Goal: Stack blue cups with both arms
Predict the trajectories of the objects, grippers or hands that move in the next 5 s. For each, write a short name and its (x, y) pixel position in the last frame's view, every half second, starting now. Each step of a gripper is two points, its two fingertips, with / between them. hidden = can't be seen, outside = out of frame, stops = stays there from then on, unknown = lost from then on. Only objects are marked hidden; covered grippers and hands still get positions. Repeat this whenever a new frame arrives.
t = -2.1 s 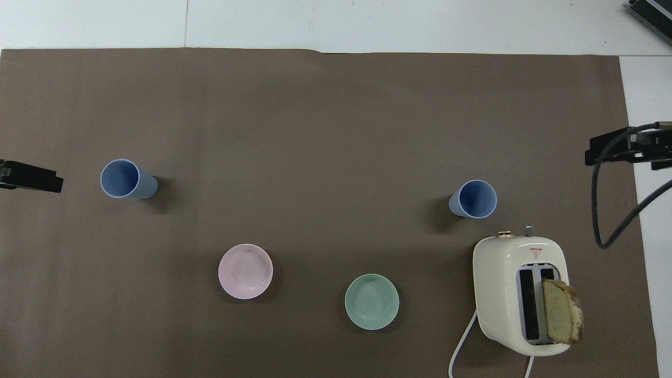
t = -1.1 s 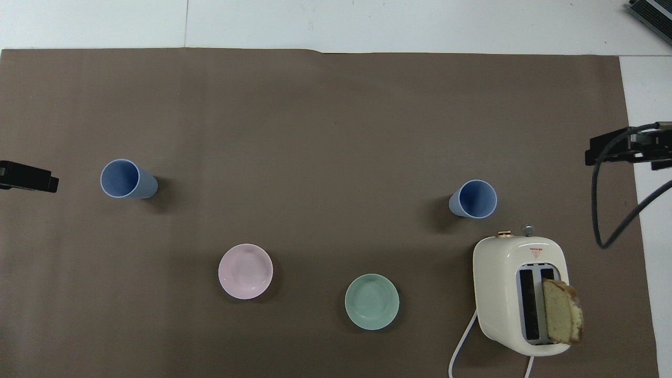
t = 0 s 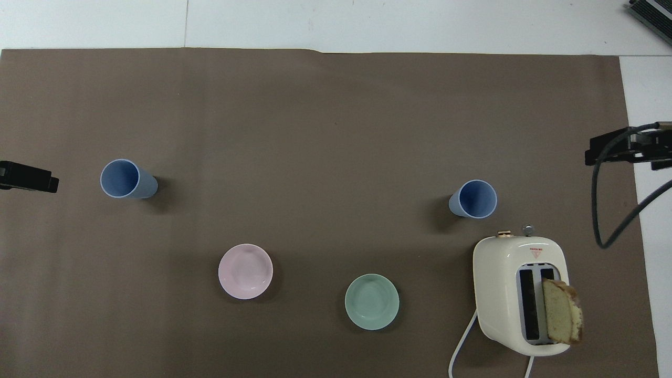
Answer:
robot's left gripper: (49, 184)/outside (49, 184)/outside (49, 184)/outside (49, 184)/outside (50, 184)/outside (50, 184)/outside (50, 184)/outside (50, 184)/outside (59, 184)/(2, 177) (77, 180)/(26, 174) (91, 175)/(45, 170)

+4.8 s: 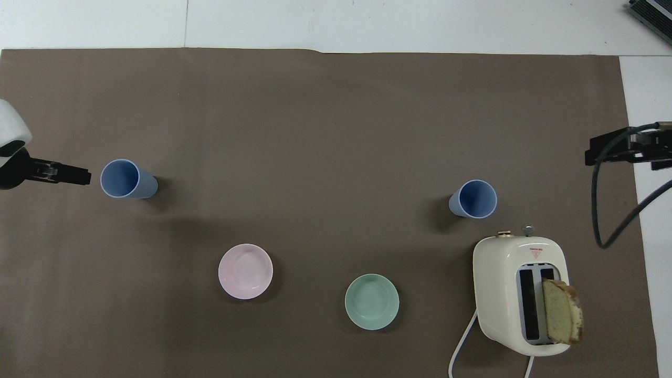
blue cup: (128, 180) (128, 180) (128, 180) (128, 180) (136, 173) (219, 175) (242, 185) stops
robot's left gripper: (84, 177)/(36, 171) (110, 176)/(67, 171) (123, 183)/(85, 180) (118, 179)/(107, 178) (119, 170)/(118, 170) (205, 174)/(203, 174) (228, 184)/(227, 184) (236, 182)/(210, 182) (175, 172)/(129, 169) (115, 172)/(61, 169) (95, 177)/(38, 174)
robot's right gripper: (653, 163)/(590, 158) (653, 163)/(590, 158) (653, 163)/(590, 158) (653, 163)/(590, 158) (653, 163)/(590, 158) (653, 163)/(590, 158) (653, 163)/(590, 158) (645, 159)/(584, 155) (589, 168)/(538, 164) (521, 183)/(480, 179) (510, 195)/(472, 191)

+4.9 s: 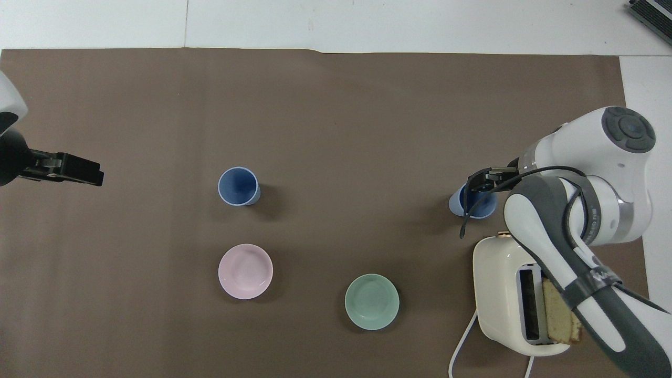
blue cup: (474, 200) (473, 199) (467, 190) (461, 174) (418, 162) (362, 160) (310, 168) (265, 165) (231, 172) (229, 180) (232, 184)
robot's right gripper: (511, 193)/(472, 190) (498, 196)/(472, 196) (483, 188)/(481, 188) (479, 170)/(477, 170) (435, 160)/(433, 160) (383, 158)/(381, 158) (332, 166)/(330, 166) (289, 163)/(287, 164) (255, 167)/(253, 167) (248, 179)/(246, 179) (252, 182)/(250, 182)

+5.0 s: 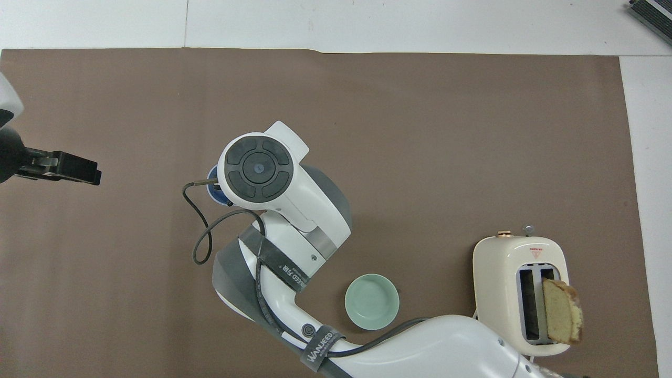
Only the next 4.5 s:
robot's right gripper: (252, 182)/(250, 182) (255, 183)/(253, 183) (277, 178)/(242, 178) (328, 160)/(282, 158) (447, 138)/(392, 136) (554, 128)/(496, 123) (628, 138)/(566, 137) (651, 140)/(590, 136) stops

